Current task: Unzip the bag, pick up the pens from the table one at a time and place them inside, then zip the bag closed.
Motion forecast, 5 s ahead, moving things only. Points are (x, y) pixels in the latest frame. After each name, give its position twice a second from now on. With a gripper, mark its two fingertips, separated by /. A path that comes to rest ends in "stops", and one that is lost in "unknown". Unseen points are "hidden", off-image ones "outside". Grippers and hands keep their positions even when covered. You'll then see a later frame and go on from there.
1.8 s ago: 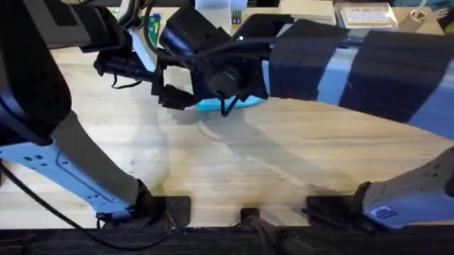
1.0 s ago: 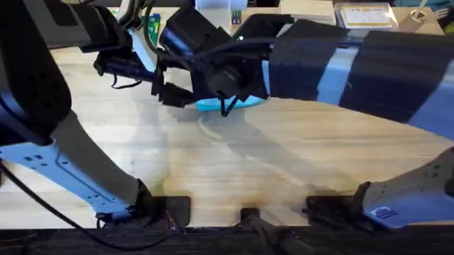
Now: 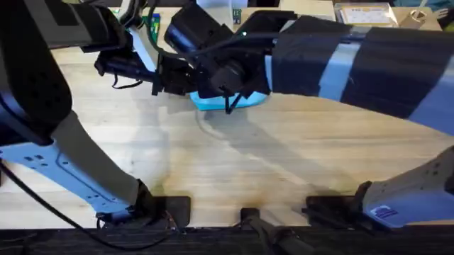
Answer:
robot's right gripper: (218, 82)/(218, 82) (232, 80)/(232, 80) (241, 76)/(241, 76) (251, 78)/(251, 78) (275, 75)/(275, 75) (283, 76)/(283, 76) (299, 77)/(299, 77) (303, 75)/(303, 75) (306, 75)/(306, 75) (308, 58)/(323, 58) (312, 57)/(348, 56)

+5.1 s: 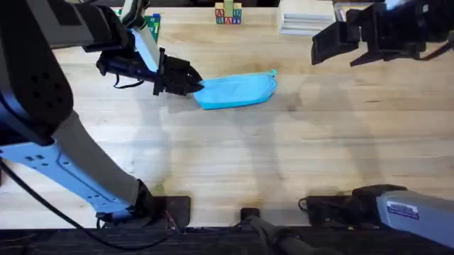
robot's right gripper: (315, 59)/(352, 60) (319, 58)/(357, 71) (321, 55)/(359, 75) (305, 47)/(341, 69) (289, 47)/(323, 68) (283, 51)/(316, 71) (277, 52)/(307, 71) (270, 59)/(296, 74) (268, 59)/(291, 73) (268, 63)/(288, 75) (270, 65)/(284, 74)

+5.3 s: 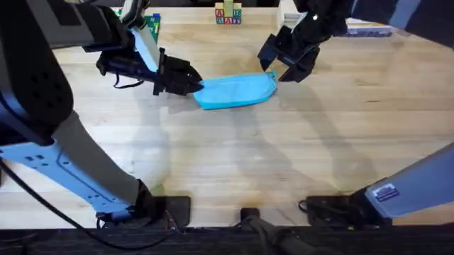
robot's left gripper: (204, 83)/(204, 83) (204, 83)/(204, 83) (204, 83)/(204, 83) (204, 83)/(204, 83) (204, 82)/(204, 82) (204, 82)/(204, 82) (205, 82)/(205, 82) (204, 82)/(204, 82) (204, 82)/(204, 82) (202, 72)/(203, 93) (200, 70)/(201, 94)
robot's right gripper: (268, 68)/(281, 76) (273, 71)/(277, 73) (276, 76)/(276, 76) (280, 71)/(280, 71) (282, 73)/(282, 73) (287, 78)/(287, 78) (288, 80)/(288, 81) (287, 76)/(315, 82) (309, 51)/(351, 62) (301, 73)/(342, 71) (304, 85)/(343, 77)

